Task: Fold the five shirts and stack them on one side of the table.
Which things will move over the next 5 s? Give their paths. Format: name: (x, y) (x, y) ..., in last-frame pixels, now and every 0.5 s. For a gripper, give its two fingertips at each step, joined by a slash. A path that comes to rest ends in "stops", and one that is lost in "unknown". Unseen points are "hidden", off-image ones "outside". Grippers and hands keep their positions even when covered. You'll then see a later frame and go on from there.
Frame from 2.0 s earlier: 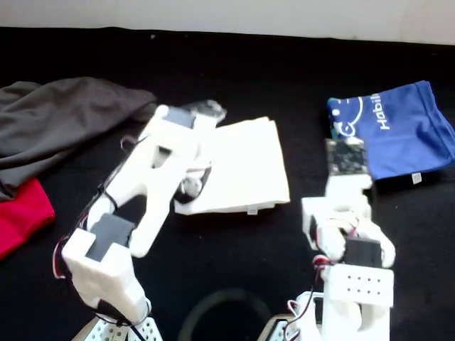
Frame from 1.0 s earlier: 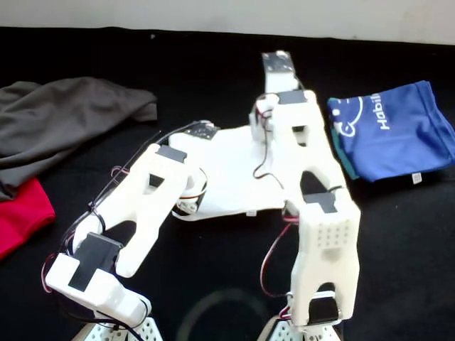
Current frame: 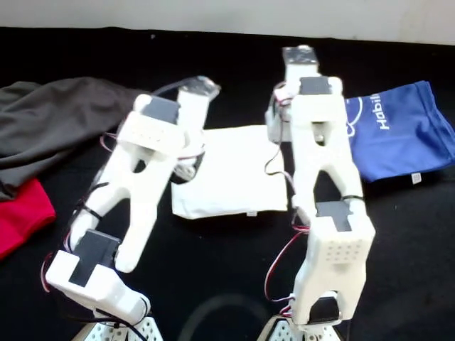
white folded shirt: (229, 171) (229, 171) (229, 171) (233, 163) (263, 145) (327, 131) (373, 121) (389, 121) stops
left gripper: (181, 177)/(176, 175) (120, 171)/(114, 171) (81, 171)/(74, 172) (80, 182)/(74, 183) (86, 190)/(80, 191) (86, 190)/(80, 191) (86, 190)/(80, 191) (86, 190)/(80, 191) (86, 190)/(80, 191) (86, 190)/(80, 191) (81, 191)/(75, 192)
right gripper: (286, 134)/(305, 131) (268, 150)/(293, 145) (257, 160)/(278, 155) (265, 147)/(274, 145) (299, 120)/(306, 120) (356, 105)/(363, 106) (402, 100)/(409, 102) (416, 108)/(423, 110) (417, 112)/(429, 116) (441, 109)/(454, 117) (433, 111)/(451, 118)

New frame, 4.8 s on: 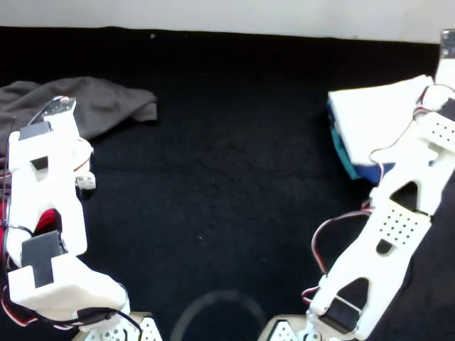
red shirt: (11, 207) (11, 207) (11, 207) (11, 207) (11, 207) (11, 207) (11, 207) (11, 207) (36, 181) (90, 156) (145, 158)
gray shirt: (57, 124) (57, 124) (57, 124) (57, 124) (57, 124) (57, 124) (57, 124) (57, 124) (67, 119) (75, 116) (79, 115)
left gripper: (84, 190)/(77, 190) (77, 192)/(71, 193) (75, 186)/(62, 188) (39, 176)/(13, 181) (13, 208)/(0, 213) outside outside outside outside (93, 110)/(87, 110) (124, 99)/(117, 99)
right gripper: (430, 106)/(449, 113) (438, 119)/(453, 126) (441, 119)/(453, 126) (427, 97)/(443, 103) (390, 80)/(409, 84) (379, 76)/(408, 77) (353, 114)/(380, 109) (341, 148)/(367, 143) (322, 171)/(347, 166) (310, 191)/(334, 185) (292, 202)/(317, 193)

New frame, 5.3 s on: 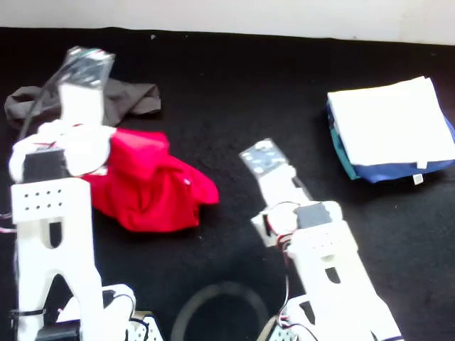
red shirt: (141, 180) (129, 184) (125, 185) (137, 186) (183, 166) (222, 153) (220, 168) (215, 172) (219, 172) (222, 173) (224, 172)
left gripper: (102, 140)/(95, 139) (53, 172)/(47, 173) (45, 182)/(39, 183) (62, 192)/(56, 193) (98, 165)/(91, 164) (123, 152)/(105, 149) (138, 191)/(103, 185) (158, 204)/(126, 196) (161, 206)/(133, 195) (164, 208)/(139, 195) (170, 211)/(154, 201)
right gripper: (270, 205)/(294, 193) (197, 202)/(219, 183) (156, 198)/(171, 180) (178, 180)/(186, 171) (241, 131)/(248, 126) (287, 104)/(294, 101) (288, 137)/(295, 134) (293, 155)/(300, 152) (302, 154)/(309, 151) (311, 153)/(318, 151) (314, 155)/(321, 153)

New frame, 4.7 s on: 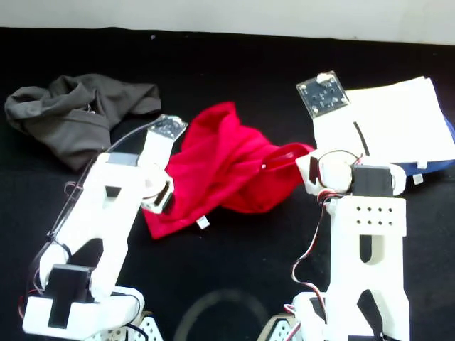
red shirt: (224, 173) (224, 172) (218, 172) (201, 168) (199, 169) (206, 169) (209, 168) (210, 167) (210, 167) (218, 154) (233, 132)
left gripper: (166, 208)/(141, 195) (173, 212)/(162, 206) (164, 182)/(158, 179) (122, 136)/(116, 134) (107, 138)/(87, 133) (139, 189)/(110, 177) (169, 229)/(143, 212) (176, 237)/(161, 226) (175, 228)/(168, 224) (151, 184)/(145, 180) (108, 129)/(102, 126)
right gripper: (315, 153)/(322, 151) (313, 157)/(320, 155) (312, 158)/(319, 156) (307, 157)/(314, 155) (305, 150)/(313, 147) (308, 132)/(315, 130) (306, 125)/(313, 122) (304, 126)/(311, 123) (304, 129)/(311, 126) (318, 115)/(326, 113) (355, 77)/(363, 73)

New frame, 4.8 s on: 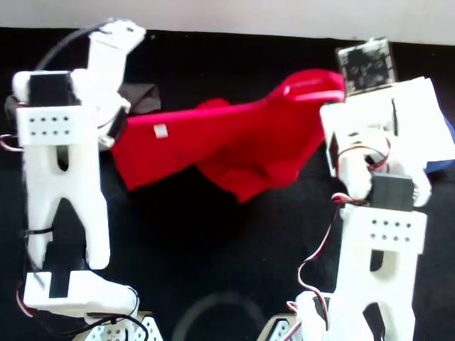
red shirt: (230, 136) (237, 126) (245, 116) (245, 124) (247, 128) (245, 172) (235, 179) (223, 179) (212, 177) (208, 179) (208, 185)
left gripper: (115, 135)/(109, 131) (97, 120)/(91, 118) (79, 105)/(73, 104) (59, 87)/(53, 87) (32, 80)/(25, 80) (6, 123)/(0, 125) (42, 124)/(35, 125) (70, 121)/(63, 120) (93, 115)/(86, 114) (101, 115)/(95, 113) (101, 119)/(94, 117)
right gripper: (342, 87)/(349, 85) (375, 61)/(385, 54) (407, 34)/(421, 22) (401, 39)/(415, 29) (436, 59)/(452, 49) (444, 135)/(454, 126) (404, 86)/(418, 75) (361, 68)/(373, 59) (315, 71)/(323, 67) (292, 84)/(299, 81) (284, 102)/(291, 100)

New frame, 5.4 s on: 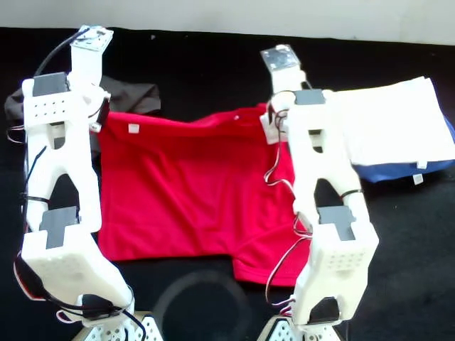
red shirt: (208, 190) (209, 191) (210, 190) (210, 195) (212, 203) (213, 209) (213, 214) (213, 216) stops
left gripper: (100, 123)/(94, 121) (114, 135)/(107, 133) (109, 156)/(102, 153) (105, 174)/(98, 170) (104, 198)/(97, 195) (109, 224)/(103, 221) (112, 246)/(106, 243) (111, 252)/(101, 247) (116, 252)/(89, 236) (120, 228)/(93, 214) (120, 205)/(94, 193)
right gripper: (277, 117)/(284, 115) (282, 132)/(289, 130) (292, 108)/(299, 107) (296, 123)/(303, 121) (297, 166)/(304, 165) (301, 211)/(308, 209) (304, 249)/(311, 246) (302, 258)/(314, 254) (300, 251)/(329, 243) (292, 202)/(320, 194) (284, 176)/(310, 169)

